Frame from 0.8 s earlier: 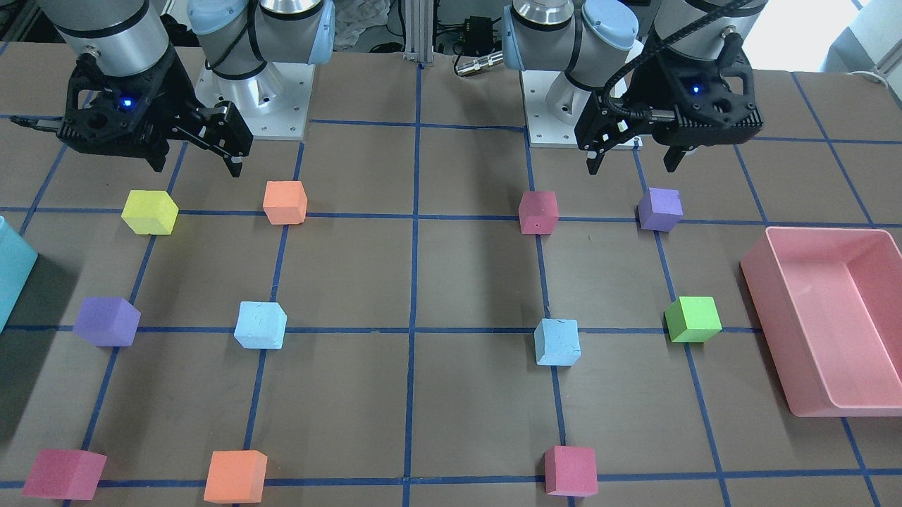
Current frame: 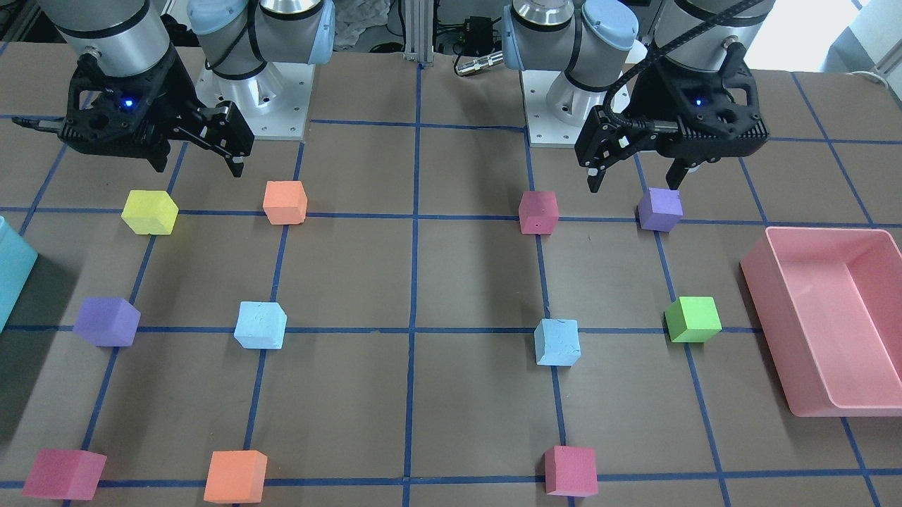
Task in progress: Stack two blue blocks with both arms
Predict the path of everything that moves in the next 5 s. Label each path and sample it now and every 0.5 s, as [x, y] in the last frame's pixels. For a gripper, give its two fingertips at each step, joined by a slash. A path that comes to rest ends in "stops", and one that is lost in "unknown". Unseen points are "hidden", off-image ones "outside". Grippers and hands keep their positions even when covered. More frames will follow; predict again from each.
light blue block: [261, 325] [261, 325] [261, 325] [261, 325] [261, 325] [261, 325] [281, 318] [305, 308] [331, 297] [375, 275] [409, 258]
robot's left gripper: [666, 186]/[594, 189] [660, 195]/[589, 197] [625, 280]/[562, 282] [600, 324]/[544, 325] [587, 325]/[536, 325] [582, 328]/[532, 329] [581, 334]/[531, 335] [580, 339]/[531, 340] [579, 340]/[531, 341] [570, 343]/[541, 344] [574, 350]/[546, 350]
robot's right gripper: [237, 171]/[166, 167] [242, 167]/[173, 162] [243, 169]/[175, 164] [253, 250]/[189, 247] [272, 313]/[214, 313] [293, 317]/[241, 318] [293, 317]/[245, 319] [285, 318]/[256, 319] [349, 287]/[319, 287] [409, 254]/[381, 255] [420, 247]/[393, 249]

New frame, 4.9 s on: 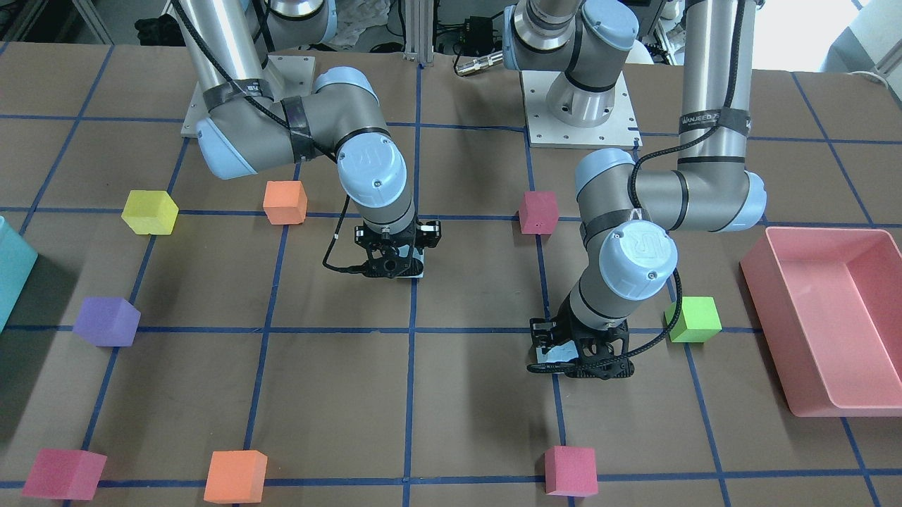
light blue block: [558, 344] [561, 325] [564, 306] [551, 285] [497, 259] [447, 235] [431, 238] [416, 240] stops
robot's left gripper: [572, 348]/[545, 348] [576, 347]/[547, 347] [581, 328]/[551, 328] [576, 278]/[546, 278] [500, 241]/[470, 241] [441, 230]/[413, 229] [425, 242]/[397, 241] [426, 244]/[399, 243] [436, 240]/[389, 237] [495, 231]/[436, 227] [603, 193]/[537, 190]
robot's right gripper: [418, 248]/[391, 250] [424, 249]/[398, 251] [435, 257]/[389, 260] [389, 249]/[334, 249] [289, 246]/[225, 243] [242, 205]/[174, 200] [237, 187]/[168, 182] stops

